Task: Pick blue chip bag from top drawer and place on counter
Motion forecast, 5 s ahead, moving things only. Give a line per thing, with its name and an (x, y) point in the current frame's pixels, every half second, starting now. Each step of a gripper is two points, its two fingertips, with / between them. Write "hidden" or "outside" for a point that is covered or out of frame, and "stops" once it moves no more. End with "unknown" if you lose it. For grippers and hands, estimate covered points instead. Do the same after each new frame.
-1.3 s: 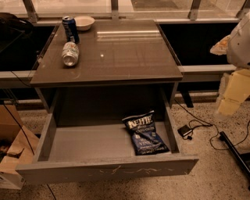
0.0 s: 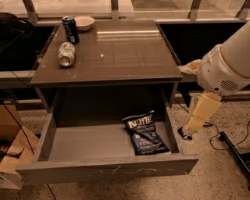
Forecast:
robot gripper: (179, 70)/(184, 132) (178, 71)/(182, 134) (176, 73)/(180, 136) (174, 77)/(180, 138) (173, 81)/(181, 141) (167, 82)/(172, 141) (156, 86)/(159, 141) (144, 90)/(145, 142) (136, 93)/(135, 139) (137, 99)/(135, 140) (138, 103)/(136, 140)

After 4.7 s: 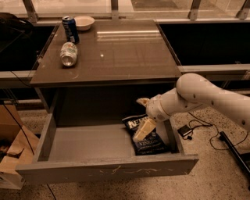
blue chip bag: (145, 134) (145, 134) (145, 135) (144, 136) (141, 136) (141, 128) (141, 120) (143, 92) (139, 66) (130, 56) (125, 56)
robot gripper: (137, 101)/(135, 140) (139, 104)/(137, 141) (138, 110)/(137, 138) (135, 117)/(135, 133) (132, 122)/(133, 126) (131, 112)/(133, 116) (130, 102)/(132, 107) (134, 73)/(136, 78) (131, 46)/(133, 52) (123, 37)/(124, 42) (117, 38)/(118, 43)

